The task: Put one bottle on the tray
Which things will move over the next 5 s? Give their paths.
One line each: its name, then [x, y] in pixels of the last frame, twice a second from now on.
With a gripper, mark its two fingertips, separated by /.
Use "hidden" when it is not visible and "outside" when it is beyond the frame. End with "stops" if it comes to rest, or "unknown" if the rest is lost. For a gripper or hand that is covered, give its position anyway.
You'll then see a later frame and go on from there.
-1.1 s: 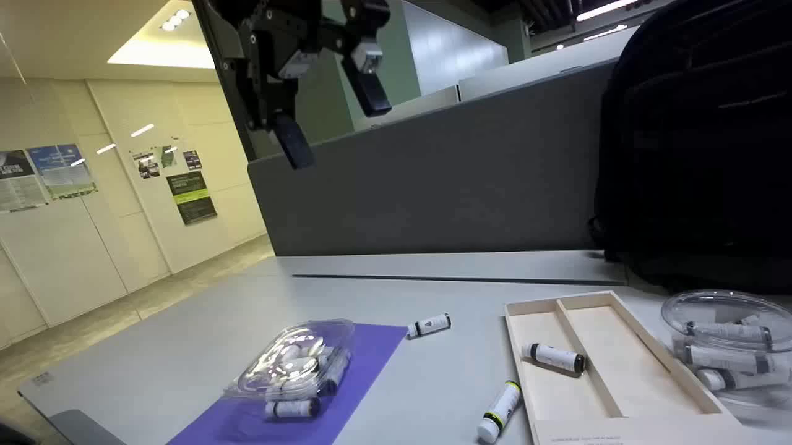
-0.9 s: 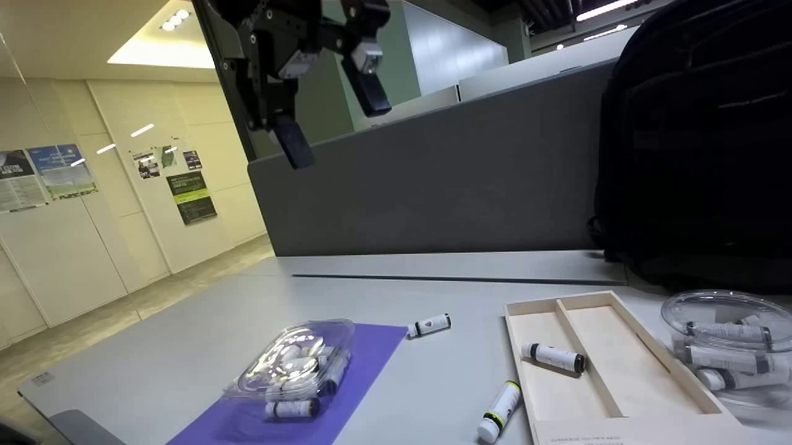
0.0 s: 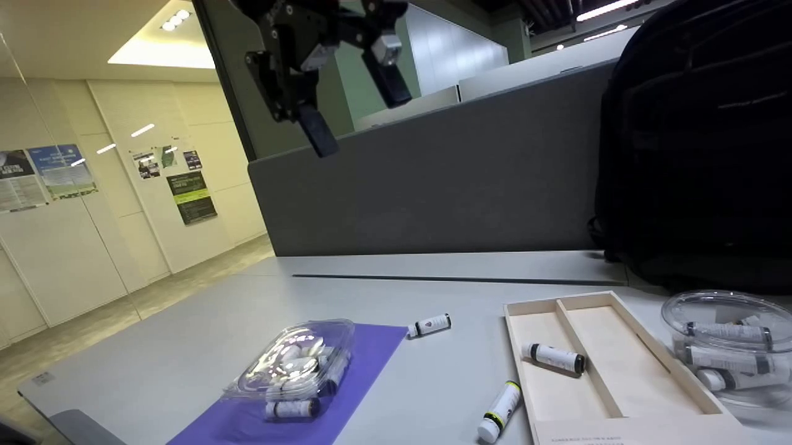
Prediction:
gripper: [401, 103]/[334, 151] [504, 195]/[437, 197] [474, 282]/[420, 257] [484, 313]/[433, 279] [515, 382]/[463, 337] [526, 427]/[473, 379] [523, 437]/[478, 398] [508, 429]/[489, 413] [511, 426]/[468, 393] [513, 404]/[461, 370] [504, 436]/[452, 395]

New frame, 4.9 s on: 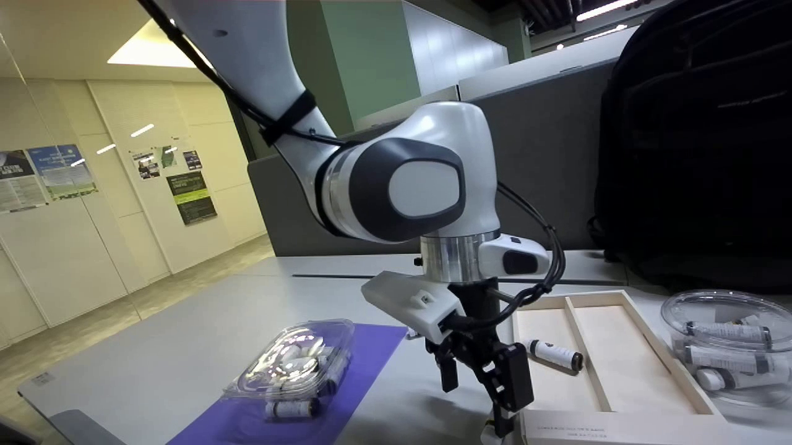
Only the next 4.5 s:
white bottle with yellow bands: [501, 417] [501, 417] [501, 417] [503, 413] [507, 406] [521, 370] [552, 330] [575, 342] [582, 369] [587, 387]
wooden tray: [606, 372] [606, 372] [606, 372] [611, 371] [621, 368] [630, 366] stops
dark bottle with white label: [552, 355] [552, 355] [552, 355] [555, 354] [561, 354] stops
round clear container of bottles: [733, 347] [733, 347] [733, 347] [737, 346] [745, 344] [752, 341] stops
gripper: [505, 430]/[454, 390] outside/[455, 420] outside/[470, 416] outside/[481, 422] [506, 442]/[490, 428] [513, 395]/[497, 384] [549, 349]/[533, 337] [560, 359]/[541, 340] [574, 361]/[531, 320] unknown

